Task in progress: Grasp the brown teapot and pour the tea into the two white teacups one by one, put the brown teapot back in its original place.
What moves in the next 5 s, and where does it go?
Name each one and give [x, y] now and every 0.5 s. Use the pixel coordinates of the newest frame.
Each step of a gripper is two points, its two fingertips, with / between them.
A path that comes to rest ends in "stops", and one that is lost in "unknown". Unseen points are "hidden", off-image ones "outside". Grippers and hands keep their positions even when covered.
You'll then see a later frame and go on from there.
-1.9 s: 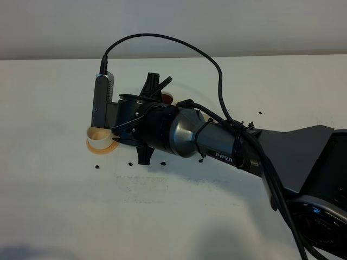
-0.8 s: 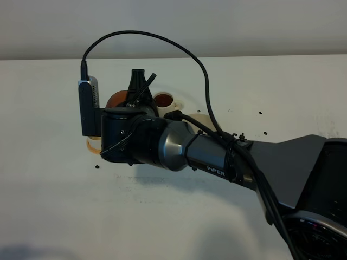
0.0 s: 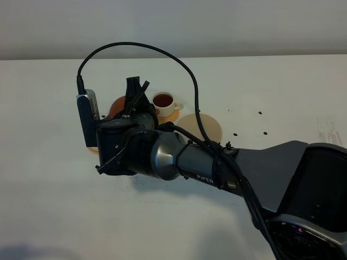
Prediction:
brown teapot: [128, 114] [127, 114] [123, 113] [122, 111] [119, 110] [117, 109] [117, 107] [116, 106] [116, 104] stops
black robot gripper: [149, 118]/[149, 112] [147, 116]/[147, 110] [144, 114]/[144, 108] [143, 109]/[142, 103] [141, 107]/[139, 101] [139, 106]/[136, 100] [138, 103]/[135, 98] [137, 101]/[134, 95] [137, 98]/[134, 93] [137, 97]/[133, 92] [136, 96]/[133, 90]

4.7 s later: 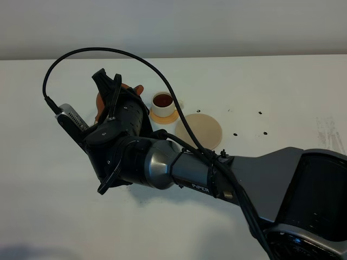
brown teapot: [116, 103] [115, 101] [116, 106] [116, 108] [116, 107] [116, 107] [115, 106] [115, 105] [117, 110] [115, 107] hidden
black robot gripper: [137, 97]/[133, 92] [136, 95]/[132, 90] [135, 99]/[132, 94] [135, 101]/[132, 96] [135, 100]/[132, 95] [135, 99]/[131, 94] [134, 98]/[131, 93] [133, 96]/[130, 91] [136, 104]/[133, 99] [138, 108]/[137, 102] [138, 129]/[141, 124]

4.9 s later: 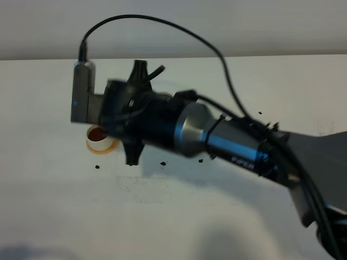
brown teapot: hidden [116, 137] [125, 140] [134, 143] [140, 130] [166, 115] [187, 108] [193, 109] [195, 114] [196, 121] [196, 122]
black robot gripper: [142, 120]/[144, 115] [127, 156]/[133, 152] [139, 158]/[144, 154] [150, 159]/[155, 155] [157, 146]/[162, 142] [182, 133]/[187, 128] [201, 126]/[206, 122] [206, 128]/[212, 125] [208, 133]/[214, 129] [209, 139]/[214, 136] [208, 141]/[214, 138]

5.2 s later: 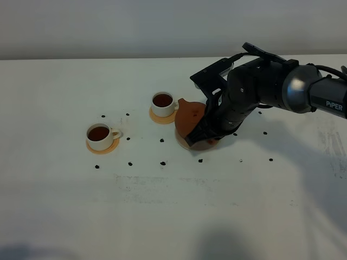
black robot gripper: [208, 140]/[213, 136] [207, 143]/[212, 140] [225, 140]/[233, 138] [247, 135]/[260, 135] [270, 130]/[286, 131] outside outside outside outside outside outside

